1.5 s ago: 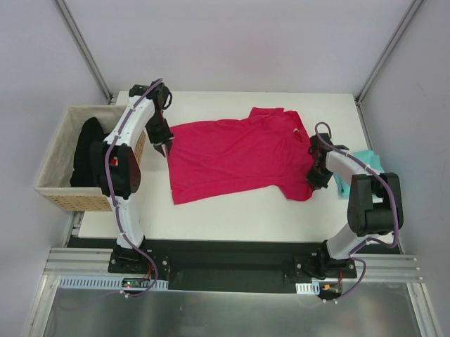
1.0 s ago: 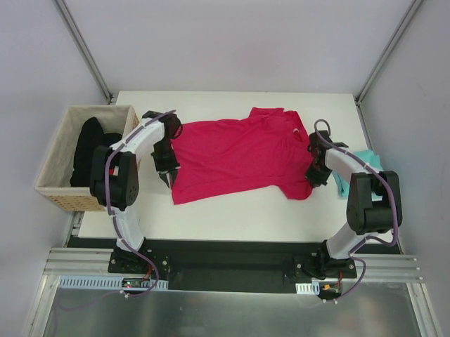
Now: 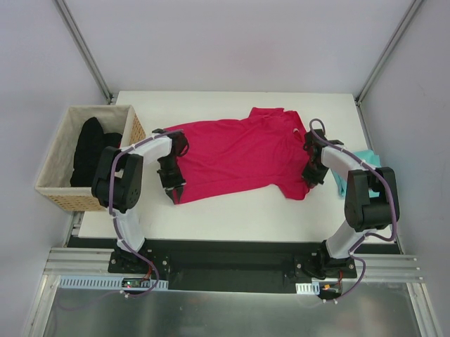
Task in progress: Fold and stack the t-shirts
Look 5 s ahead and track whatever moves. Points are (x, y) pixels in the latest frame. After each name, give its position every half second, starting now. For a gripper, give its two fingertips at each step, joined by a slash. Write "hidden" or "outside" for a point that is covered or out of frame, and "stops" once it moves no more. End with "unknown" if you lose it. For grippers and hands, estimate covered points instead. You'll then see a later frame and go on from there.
robot's left gripper: (175, 203)/(178, 202) (176, 202)/(178, 202) (173, 203)/(176, 202) (171, 204)/(177, 202) (174, 202)/(178, 201) (174, 206)/(179, 204) (178, 205)/(178, 205) (180, 195)/(181, 195) (176, 196)/(176, 195) (173, 197)/(173, 197) (172, 193)/(173, 193)
robot's right gripper: (309, 186)/(309, 186) (309, 184)/(310, 184) (309, 183)/(309, 183) (309, 183)/(309, 183) (309, 183)/(309, 183) (309, 183)/(309, 183) (310, 183)/(310, 184) (312, 180)/(312, 180) (313, 186)/(313, 186) (317, 192)/(317, 192) (316, 188)/(316, 188)

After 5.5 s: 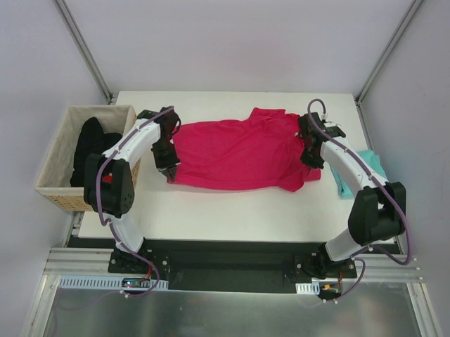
robot's left gripper: (172, 180)/(173, 180) (171, 168)/(171, 168) (171, 163)/(172, 163) (170, 162)/(170, 162) (169, 160)/(170, 159) (169, 161)/(170, 161) (169, 161)/(169, 161) (169, 161)/(169, 160) (169, 157)/(171, 156) (171, 149)/(173, 148) (167, 150)/(169, 149)
robot's right gripper: (312, 167)/(312, 167) (317, 151)/(317, 151) (313, 142)/(313, 142) (306, 133)/(306, 133) (305, 135)/(305, 135) (304, 135)/(304, 135) (303, 133)/(303, 133) (301, 132)/(305, 133) (301, 128)/(309, 130) (307, 115)/(315, 118) (307, 121)/(314, 124)

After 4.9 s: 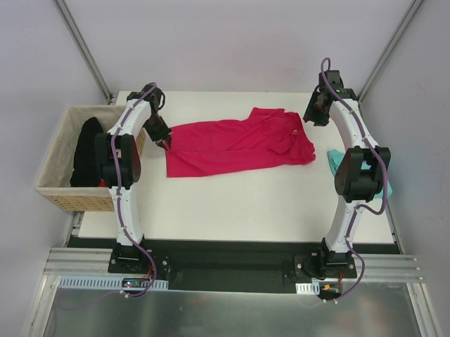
robot's left gripper: (167, 149)/(169, 148) (167, 150)/(169, 149) (168, 144)/(170, 142) stops
robot's right gripper: (307, 121)/(314, 124) (305, 126)/(310, 127) (295, 136)/(297, 136) (291, 143)/(295, 145) (290, 148)/(290, 148) (290, 139)/(290, 139) (279, 127)/(279, 127) (277, 128)/(284, 130) (276, 136)/(283, 138) (278, 139)/(278, 139) (275, 131)/(275, 131)

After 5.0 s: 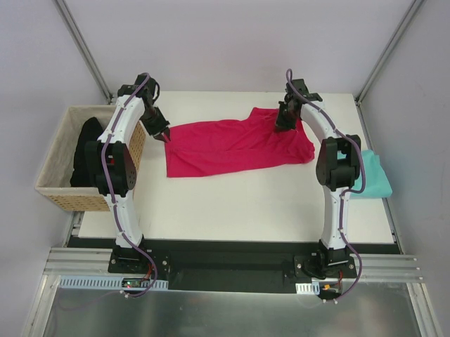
robot's left gripper: (167, 141)/(169, 140) (167, 141)/(169, 140) (168, 141)/(170, 140) (168, 141)/(170, 140) (169, 141)/(170, 140) (168, 141)/(170, 140) (168, 142)/(170, 141) (171, 166)/(173, 165) (175, 168)/(177, 167) (183, 173)/(185, 172) (181, 183)/(183, 182)
robot's right gripper: (275, 131)/(275, 131) (269, 126)/(269, 126) (266, 125)/(275, 127) (289, 144)/(290, 144) (301, 152)/(301, 152) (314, 148)/(314, 148) (320, 145)/(323, 146) (317, 144)/(327, 149) (315, 144)/(322, 148) (308, 141)/(314, 144) (306, 142)/(308, 143)

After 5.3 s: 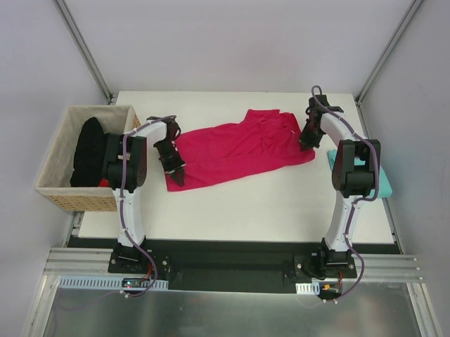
crimson t-shirt: (240, 149) (238, 152) (237, 158) (238, 168) (239, 173) stops
robot's left gripper: (180, 185)/(182, 185) (178, 188)/(179, 188) (174, 191)/(176, 191) (167, 207)/(168, 206) (164, 213)/(166, 213) (171, 186)/(173, 185) (178, 156)/(180, 155) (181, 146)/(183, 146) stops
robot's right gripper: (302, 150)/(303, 150) (300, 160)/(300, 160) (300, 173)/(300, 173) (303, 190)/(303, 190) (305, 198)/(305, 199) (302, 189)/(307, 192) (294, 142)/(301, 145) (285, 130)/(292, 132) (286, 129)/(293, 132) (287, 134)/(289, 134) (288, 131)/(288, 131)

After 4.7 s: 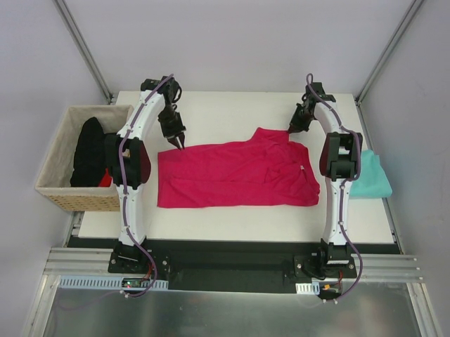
robot's left gripper: (182, 149)/(183, 148) (182, 149)/(184, 148) (181, 154)/(183, 153) (181, 154)/(183, 153) (181, 154)/(183, 153) (181, 155)/(183, 154) (178, 153)/(181, 152) (171, 153)/(173, 152) (174, 164)/(176, 164) (178, 173)/(179, 173) (179, 156)/(181, 155)
robot's right gripper: (289, 132)/(289, 132) (287, 125)/(288, 125) (284, 114)/(284, 114) (284, 110)/(284, 110) (285, 100)/(285, 100) (278, 102)/(278, 102) (276, 106)/(276, 106) (277, 108)/(277, 108) (279, 107)/(280, 107) stops

